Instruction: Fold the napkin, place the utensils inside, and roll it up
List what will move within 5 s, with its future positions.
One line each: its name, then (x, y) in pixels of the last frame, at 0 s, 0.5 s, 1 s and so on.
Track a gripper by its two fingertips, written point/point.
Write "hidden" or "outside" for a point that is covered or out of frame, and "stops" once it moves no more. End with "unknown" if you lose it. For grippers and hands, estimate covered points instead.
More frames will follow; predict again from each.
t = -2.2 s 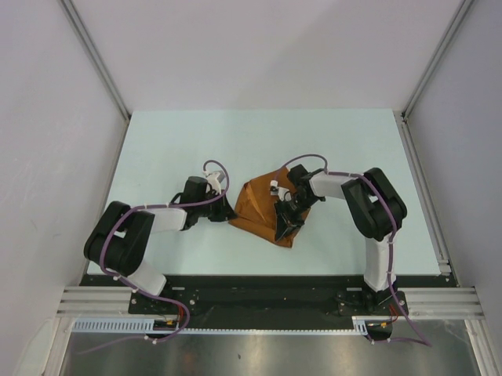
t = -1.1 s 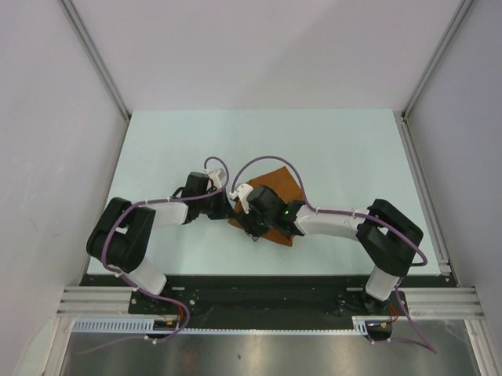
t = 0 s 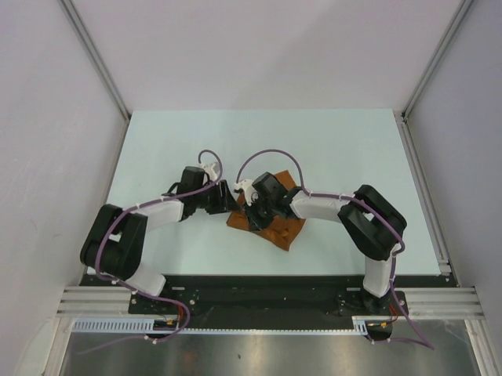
robot's left gripper: (231, 209)/(239, 207) (222, 217)/(235, 215) (230, 224)/(241, 221) (239, 225)/(239, 225) (239, 225)/(239, 225) (239, 225)/(239, 225) (239, 225)/(239, 225) (229, 211)/(242, 209) (230, 224)/(243, 225) (236, 221)/(245, 222) (243, 222)/(243, 222)
robot's right gripper: (250, 230)/(251, 229) (253, 237)/(254, 237) (254, 237)/(254, 237) (254, 236)/(255, 236) (253, 225)/(262, 222) (249, 236)/(259, 227) (252, 237)/(254, 236) (256, 236)/(256, 236) stops

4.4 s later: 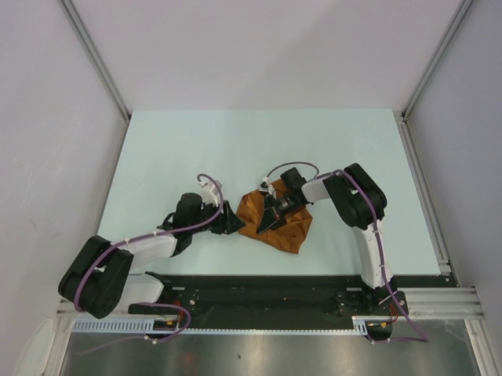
orange-brown cloth napkin: (278, 218) (278, 218) (278, 218) (278, 218) (278, 218) (277, 218) (276, 221) (275, 228) stops
robot's left gripper: (235, 221)/(245, 223) (242, 223)/(243, 223) (243, 221)/(243, 221) (244, 221)/(244, 221) (245, 222)/(245, 222) (245, 220)/(245, 220) (226, 204)/(238, 202) (227, 221)/(241, 221) (232, 225)/(245, 225) (242, 226)/(242, 226) (242, 223)/(242, 223)
robot's right gripper: (258, 233)/(258, 233) (258, 232)/(258, 232) (257, 225)/(265, 227) (254, 231)/(266, 220) (254, 238)/(265, 225) (258, 236)/(265, 227) (256, 241)/(257, 240) (256, 244)/(256, 244) (256, 244)/(257, 244) (257, 243)/(257, 243) (261, 228)/(274, 218)

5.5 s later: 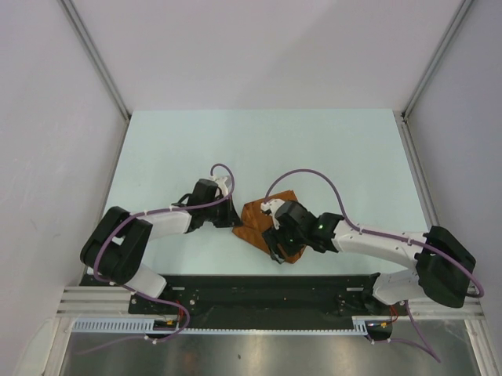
robot's left gripper: (242, 224)/(242, 224) (242, 224)/(242, 224) (241, 223)/(241, 223) (241, 223)/(241, 223) (241, 222)/(241, 222) (239, 221)/(241, 221) (225, 213)/(238, 212) (232, 222)/(243, 221) (241, 223)/(241, 223) stops
robot's right gripper: (272, 257)/(287, 244) (277, 263)/(292, 252) (278, 259)/(284, 255) (266, 244)/(280, 234) (255, 247)/(266, 235) (256, 245)/(257, 243) (254, 245)/(255, 245) (257, 244)/(258, 244) (255, 241)/(260, 243) (246, 230)/(258, 220) (249, 243)/(260, 231)

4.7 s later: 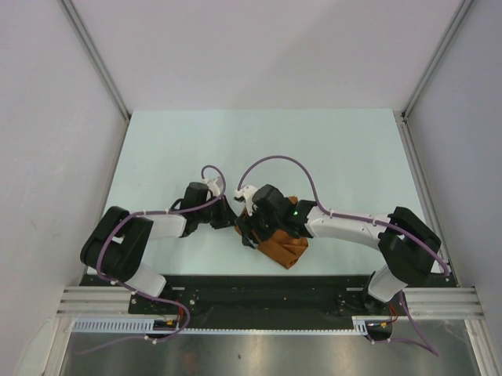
orange-brown cloth napkin: (276, 232) (276, 232) (276, 232) (273, 234) (275, 234) (277, 234) (277, 233) (277, 233) (277, 233) (279, 239) (279, 243)
robot's left gripper: (241, 222)/(242, 222) (241, 222)/(241, 222) (238, 222)/(244, 220) (228, 212)/(243, 211) (234, 221)/(246, 221) (244, 224)/(244, 224) (245, 224)/(245, 224) (245, 223)/(245, 223) (241, 220)/(246, 219) (225, 209)/(238, 207) (236, 219)/(248, 220)
robot's right gripper: (244, 241)/(255, 230) (250, 244)/(261, 233) (255, 243)/(256, 241) (253, 247)/(254, 246) (255, 246)/(256, 246) (258, 237)/(262, 238) (246, 239)/(257, 228) (251, 248)/(261, 236) (257, 239)/(260, 235) (256, 247)/(258, 246) (259, 246)/(260, 246)

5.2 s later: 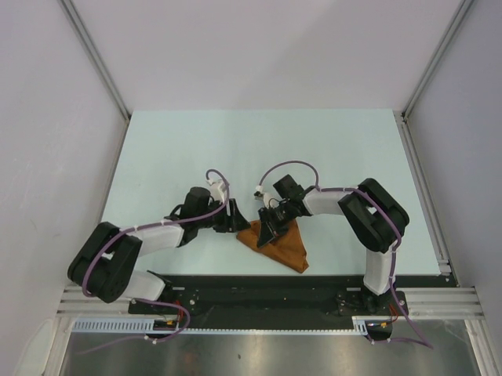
robot's left gripper: (239, 225)/(250, 225) (247, 230)/(248, 230) (250, 230)/(250, 230) (252, 230)/(252, 230) (252, 229)/(253, 229) (239, 213)/(253, 213) (240, 220)/(253, 222) (251, 225)/(255, 225) (257, 225)/(257, 225) stops
robot's right gripper: (258, 246)/(260, 246) (259, 249)/(260, 249) (262, 245)/(271, 240) (261, 255)/(270, 246) (263, 256)/(272, 246) (267, 251)/(269, 249) (268, 250)/(269, 249) (269, 250)/(270, 249) (270, 244)/(279, 241) (265, 250)/(277, 239) (267, 253)/(278, 242)

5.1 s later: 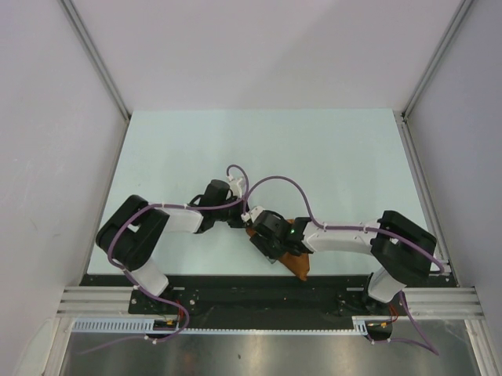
robot's left gripper: (259, 225)/(259, 225) (250, 215)/(263, 216) (242, 218)/(255, 219) (252, 221)/(254, 221) (256, 225)/(256, 225) (257, 224)/(257, 224) (257, 224)/(257, 224) (248, 213)/(261, 214) (242, 217)/(256, 218) (254, 222)/(258, 222) (258, 226)/(258, 226)
robot's right gripper: (268, 255)/(278, 244) (271, 249)/(274, 247) (268, 249)/(270, 249) (267, 251)/(269, 250) (272, 247)/(281, 244) (264, 254)/(276, 243) (266, 257)/(276, 246) (271, 249)/(272, 248) (271, 249)/(272, 248) (272, 249)/(273, 249) (272, 240)/(281, 238)

